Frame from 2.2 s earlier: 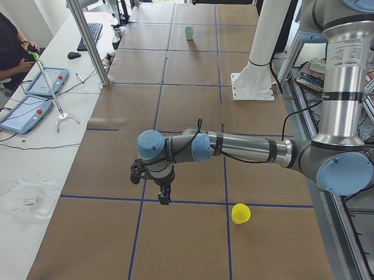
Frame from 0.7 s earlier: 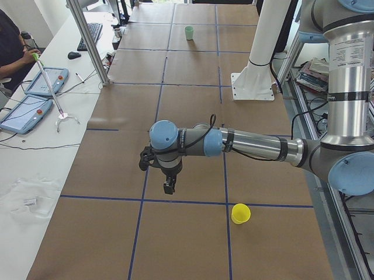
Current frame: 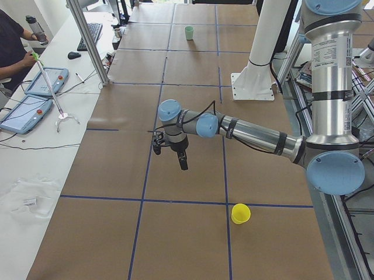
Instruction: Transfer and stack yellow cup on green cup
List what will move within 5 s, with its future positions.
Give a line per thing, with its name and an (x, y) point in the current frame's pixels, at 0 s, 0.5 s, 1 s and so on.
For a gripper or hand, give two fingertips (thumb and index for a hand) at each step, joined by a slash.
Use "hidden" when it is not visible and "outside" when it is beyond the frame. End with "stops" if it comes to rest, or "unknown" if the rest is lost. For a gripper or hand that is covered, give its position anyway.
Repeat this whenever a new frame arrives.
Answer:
human hand on the left: (30, 52)/(35, 56) outside outside outside outside outside outside (31, 64)/(34, 65) stops
human hand on the right: (33, 36)/(40, 36) (58, 24)/(65, 25) (83, 12)/(91, 14) (49, 10)/(52, 9) (12, 16)/(11, 12) (23, 29)/(23, 28) (34, 42)/(35, 43) (41, 50)/(43, 52) (43, 48)/(46, 50) (46, 45)/(48, 47) (48, 42)/(51, 43)
robot's left gripper: (185, 169)/(183, 153) (189, 176)/(181, 164) (199, 187)/(186, 180) (216, 194)/(198, 192) (233, 193)/(213, 196) (241, 193)/(221, 197) (243, 197)/(223, 200) (243, 197)/(224, 201) (243, 202)/(224, 206) (247, 206)/(228, 211) (250, 211)/(232, 217)
robot's right gripper: (195, 6)/(194, 2) (194, 8)/(193, 4) (193, 10)/(193, 6) (193, 13)/(192, 9) stops

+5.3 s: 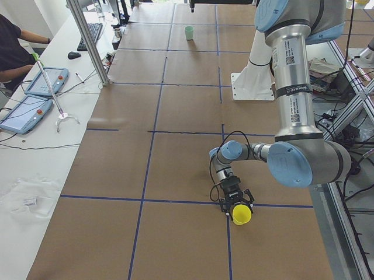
yellow cup: (241, 214) (243, 215) (244, 216) (235, 213) (220, 210) (201, 198) (172, 173) (154, 146) (156, 116) (159, 87) (164, 81)
human hand on the left: (30, 65)/(33, 65) (31, 61)/(35, 63) (32, 58)/(36, 61) (32, 56)/(36, 59) stops
human hand on the right: (50, 40)/(53, 41) (43, 45)/(47, 47) (36, 51)/(42, 52) stops
robot's left gripper: (251, 214)/(233, 220) (253, 218)/(234, 224) (254, 219)/(237, 226) (253, 219)/(239, 225) (233, 220)/(218, 220) (201, 204)/(187, 201) (169, 181)/(157, 175) (151, 161)/(145, 153) (141, 129)/(139, 120) (153, 96)/(156, 90) (165, 81)/(170, 75)
robot's right gripper: (193, 14)/(192, 10) (193, 14)/(192, 10) (194, 14)/(192, 10) (194, 14)/(192, 10) (193, 14)/(191, 11) (193, 15)/(191, 11) (193, 15)/(192, 12) (194, 16)/(192, 13) (193, 17)/(191, 14) (191, 19)/(189, 16) (189, 20)/(186, 17)

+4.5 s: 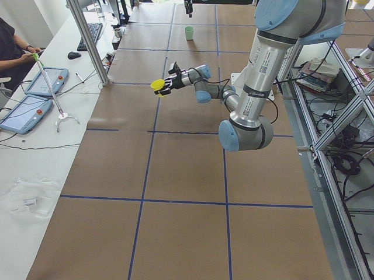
yellow cup: (158, 87) (164, 81) (169, 75) (175, 72) (180, 73) (181, 73) (182, 73) (182, 72) (183, 70) (185, 68) (186, 66)
robot's left gripper: (152, 97)/(154, 91) (165, 81)/(170, 76) (168, 77)/(173, 71) (171, 77)/(177, 72) (175, 78)/(181, 73) (177, 78)/(183, 73) (177, 78)/(183, 73) (178, 76)/(184, 71) (179, 73)/(185, 69) (180, 72)/(186, 68) (182, 69)/(189, 65)
robot's right gripper: (192, 19)/(189, 16) (189, 20)/(186, 17) (188, 21)/(185, 18) (185, 24)/(182, 21) (181, 29)/(179, 26) (180, 36)/(179, 32) (181, 39)/(180, 36) (184, 49)/(185, 45) (184, 55)/(187, 51) (185, 58)/(187, 54) (185, 60)/(186, 56)

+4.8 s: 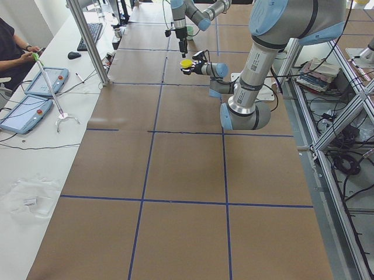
yellow cup: (186, 66) (187, 65) (187, 63) (187, 62) (187, 63) (187, 63) (185, 60) (182, 53) (179, 45) (179, 37) (182, 29)
robot's left gripper: (182, 70)/(188, 66) (183, 67)/(189, 63) (183, 66)/(189, 62) (183, 66)/(189, 62) (182, 66)/(189, 62) (182, 66)/(190, 62) (182, 66)/(190, 61) (182, 66)/(191, 61) (182, 65)/(191, 60) (180, 65)/(189, 60) (174, 68)/(182, 62)
robot's right gripper: (184, 59)/(186, 55) (185, 62)/(186, 57) (186, 63)/(186, 59) (186, 63)/(186, 61) (186, 63)/(186, 62) (186, 63)/(186, 62) (186, 62)/(186, 62) (183, 58)/(183, 57) (179, 47)/(179, 47) (181, 34)/(182, 34) (185, 26)/(185, 26)

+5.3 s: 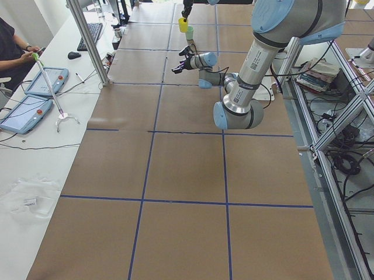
robot's left gripper: (173, 72)/(180, 64) (174, 75)/(180, 67) (174, 75)/(180, 66) (174, 75)/(180, 66) (174, 76)/(180, 67) (169, 79)/(175, 70) (155, 96)/(161, 86) (138, 114)/(144, 104) (124, 139)/(132, 128) (119, 157)/(129, 145) (128, 167)/(137, 150)
robot's right gripper: (186, 22)/(186, 22) (190, 19)/(190, 19) (191, 21)/(191, 20) (191, 21)/(191, 21) (191, 22)/(192, 21) (189, 22)/(192, 18) (186, 14)/(190, 10) (185, 10)/(188, 5) (185, 5)/(187, 0) stops

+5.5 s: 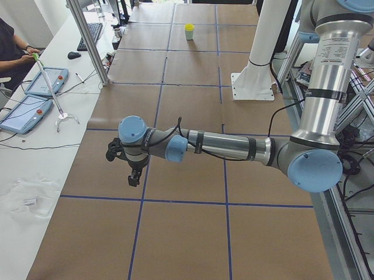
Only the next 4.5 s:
human hand on the left: (31, 55)/(36, 58) (31, 55)/(36, 59) (31, 55)/(36, 59) (32, 55)/(36, 59) (30, 60)/(35, 63) (29, 66)/(33, 66) (28, 70)/(32, 69) (28, 70)/(31, 71) stops
human hand on the right: (34, 51)/(40, 52) (33, 52)/(40, 53) (33, 53)/(39, 54) (32, 53)/(39, 55) (39, 47)/(44, 49) (46, 42)/(50, 43) (50, 40)/(52, 41) (46, 45)/(49, 46) stops
robot's left gripper: (139, 183)/(146, 165) (145, 184)/(152, 164) (165, 185)/(170, 165) (171, 193)/(175, 172) (174, 212)/(177, 190) (178, 214)/(181, 193) (175, 209)/(179, 188) (174, 208)/(178, 187) (172, 205)/(176, 184) (171, 205)/(175, 184)
robot's right gripper: (184, 2)/outside (186, 1)/outside (188, 2)/outside (189, 6)/(189, 1) stops

